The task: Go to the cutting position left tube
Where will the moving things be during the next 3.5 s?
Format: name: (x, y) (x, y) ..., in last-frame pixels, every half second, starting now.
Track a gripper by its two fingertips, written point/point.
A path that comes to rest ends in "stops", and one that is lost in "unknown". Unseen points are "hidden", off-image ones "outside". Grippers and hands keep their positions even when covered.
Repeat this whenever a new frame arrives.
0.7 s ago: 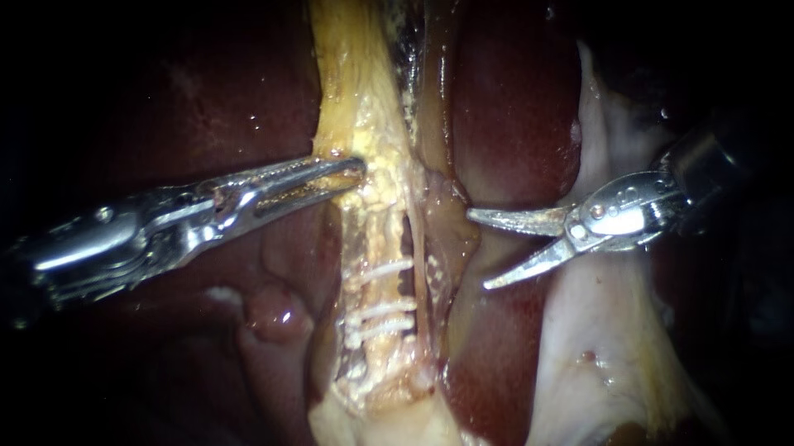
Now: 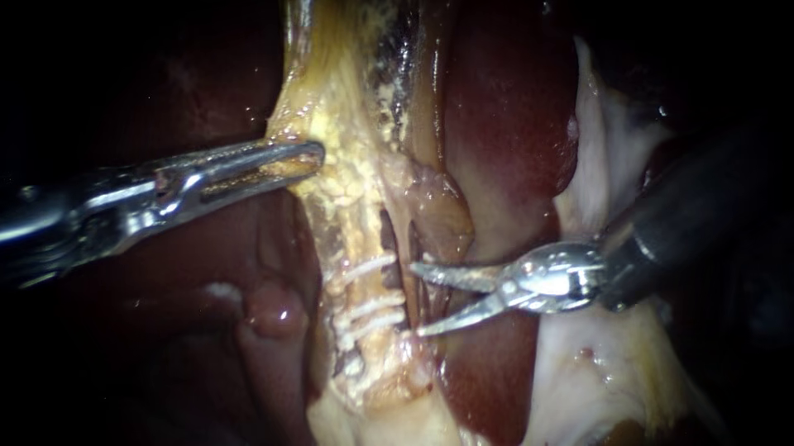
right gripper: (411, 266)/(418, 332) (393, 272)/(400, 330) (378, 273)/(379, 327) (363, 281)/(355, 333) (351, 295)/(334, 348) (348, 306)/(332, 362) (341, 311)/(323, 365) (333, 316)/(311, 368)

